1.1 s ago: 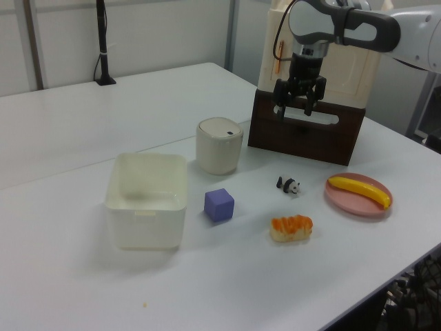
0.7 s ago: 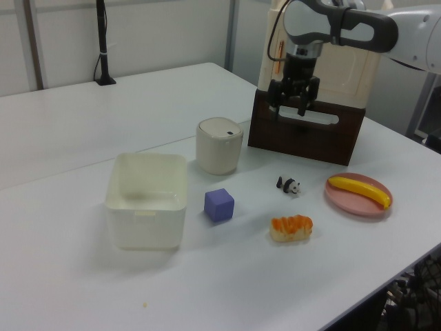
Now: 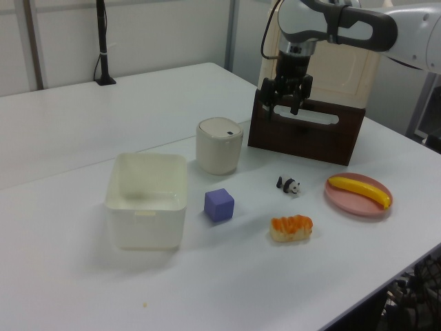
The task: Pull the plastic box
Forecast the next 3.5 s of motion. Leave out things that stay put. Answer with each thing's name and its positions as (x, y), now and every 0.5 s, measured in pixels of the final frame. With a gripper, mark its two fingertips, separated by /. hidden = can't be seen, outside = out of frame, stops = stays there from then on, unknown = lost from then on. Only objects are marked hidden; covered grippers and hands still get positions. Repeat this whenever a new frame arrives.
translucent white plastic box: (147, 200) (147, 200) (147, 200) (147, 200) (147, 200) (147, 200) (153, 200) (176, 201)
gripper: (293, 114)/(268, 118) (296, 117)/(271, 121) (272, 137)/(247, 138) (242, 161)/(219, 165) (205, 142)/(194, 155) (170, 163)/(168, 183) (182, 181)/(184, 200) (204, 177)/(208, 193)

